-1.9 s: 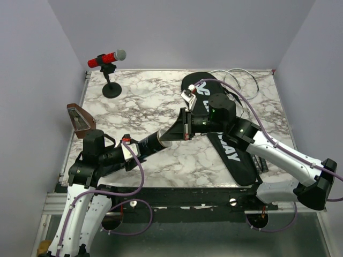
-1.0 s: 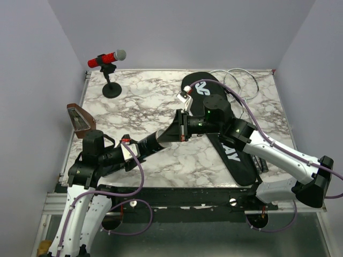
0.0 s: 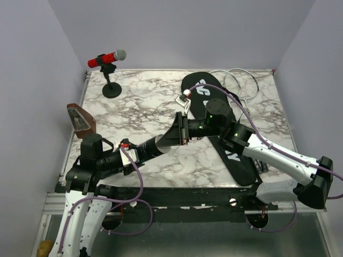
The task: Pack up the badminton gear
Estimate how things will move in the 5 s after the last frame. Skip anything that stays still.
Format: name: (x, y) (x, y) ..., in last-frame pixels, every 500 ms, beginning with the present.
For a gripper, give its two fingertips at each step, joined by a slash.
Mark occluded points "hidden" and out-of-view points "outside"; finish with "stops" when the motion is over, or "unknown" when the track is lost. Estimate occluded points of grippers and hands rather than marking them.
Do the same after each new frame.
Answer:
black shuttlecock tube: (130, 158) (130, 157) (131, 149) (131, 140) (131, 117) (127, 116) (124, 118) (125, 123) (123, 123) stops
robot's left gripper: (142, 148)/(145, 163) (141, 150)/(145, 166) (141, 150)/(145, 166) (139, 130)/(145, 143) (135, 101)/(144, 109) (129, 111)/(138, 116) (123, 112)/(132, 117) (121, 116)/(134, 123) (121, 108)/(134, 116) (131, 109)/(144, 122) (136, 130)/(147, 142)
robot's right gripper: (156, 144)/(157, 144) (157, 143)/(159, 142) (156, 141)/(158, 141) (181, 108)/(192, 109) (194, 119)/(207, 123) (196, 124)/(209, 128) (194, 125)/(208, 129) (195, 124)/(209, 128) (210, 112)/(223, 119) (222, 110)/(233, 116) (225, 108)/(235, 112)

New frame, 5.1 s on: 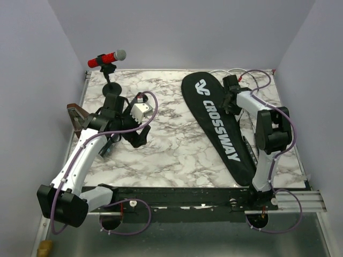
black Crossway racket bag: (219, 124) (219, 124) (219, 124) (219, 124) (215, 125) (202, 128) (196, 130) (196, 130) (191, 131) (185, 133) (181, 134)
robot's left gripper: (136, 130)/(147, 142) (136, 127)/(147, 140) (137, 127)/(148, 140) (137, 127)/(148, 140) (138, 127)/(149, 140) (138, 126)/(149, 139) (149, 121)/(160, 133) (152, 122)/(163, 134) (159, 126)/(169, 138) (177, 130)/(186, 144) (181, 134)/(190, 149)
robot's right gripper: (225, 110)/(235, 113) (223, 117)/(223, 118) (220, 112)/(229, 117) (227, 114)/(235, 119) (228, 119)/(234, 123) (216, 127)/(216, 127) (208, 121)/(213, 125) (213, 126)/(217, 128) (208, 130)/(208, 130) (196, 129)/(196, 129) (191, 126)/(191, 126)

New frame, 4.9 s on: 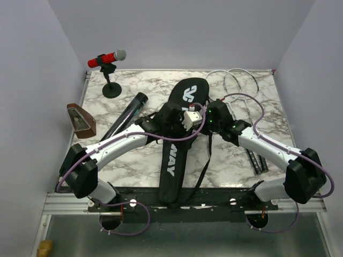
robot's left gripper: (183, 133)/(191, 148) (181, 137)/(187, 148) (178, 136)/(182, 143) (176, 137)/(183, 148) (175, 135)/(181, 145) (176, 137)/(181, 148) (173, 140)/(178, 151) (170, 137)/(175, 148) (167, 139)/(173, 150) stops

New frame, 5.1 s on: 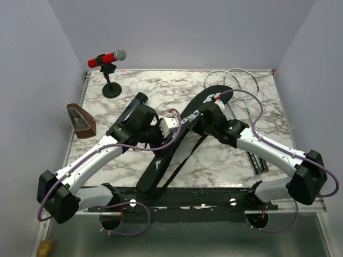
robot's left gripper: (167, 141)/(173, 154) (163, 149)/(169, 163) (160, 147)/(165, 162) (157, 147)/(163, 161) (160, 138)/(166, 150) (167, 132)/(171, 140) (171, 132)/(171, 132) (172, 134)/(172, 134) (171, 136)/(171, 136) (172, 140)/(172, 140) (170, 136)/(170, 136)
robot's right gripper: (189, 126)/(189, 126) (188, 124)/(188, 124) (188, 124)/(188, 124) (188, 124)/(188, 124) (187, 125)/(187, 125) (183, 127)/(183, 127) (180, 123)/(189, 128) (188, 126)/(197, 130) (190, 119)/(200, 124) (186, 111)/(197, 116) (180, 131)/(191, 135)

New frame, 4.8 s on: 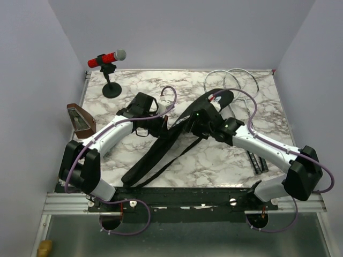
black Crossway racket bag: (176, 131) (176, 130) (174, 129) (173, 129) (170, 127) (166, 126) (166, 126) (166, 126) (168, 129) (172, 130) (173, 129)
robot's left gripper: (170, 137)/(170, 137) (171, 135)/(171, 135) (169, 131)/(169, 131) (165, 122)/(165, 122) (160, 121)/(160, 121) (160, 123)/(160, 123) (160, 123)/(160, 123) (160, 123)/(160, 123) (155, 117)/(164, 120) (161, 119)/(170, 123) (166, 125)/(173, 130)
robot's right gripper: (184, 128)/(194, 132) (176, 133)/(186, 137) (179, 135)/(180, 135) (188, 142)/(189, 142) (186, 118)/(196, 123) (179, 121)/(188, 125) (180, 111)/(189, 115) (175, 110)/(181, 112) (173, 112)/(173, 112) (171, 117)/(171, 117) (170, 107)/(170, 107)

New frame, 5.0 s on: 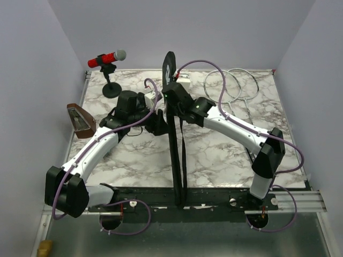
black Crossway racket bag: (173, 129) (171, 133) (169, 136) (166, 138) (163, 140) (163, 137) (162, 137) stops
robot's left gripper: (166, 125)/(173, 130) (167, 126)/(172, 132) (161, 124)/(166, 128) (161, 116)/(167, 119) (162, 119)/(162, 119) (158, 112)/(158, 112) (158, 115)/(158, 115) stops
robot's right gripper: (170, 107)/(170, 107) (171, 112)/(171, 112) (172, 115)/(172, 115) (170, 119)/(170, 119) (170, 120)/(170, 120) (174, 117)/(180, 118) (185, 104)/(194, 107) (227, 110)/(235, 114) (230, 116)/(235, 118) (229, 108)/(238, 112) (232, 117)/(240, 121)

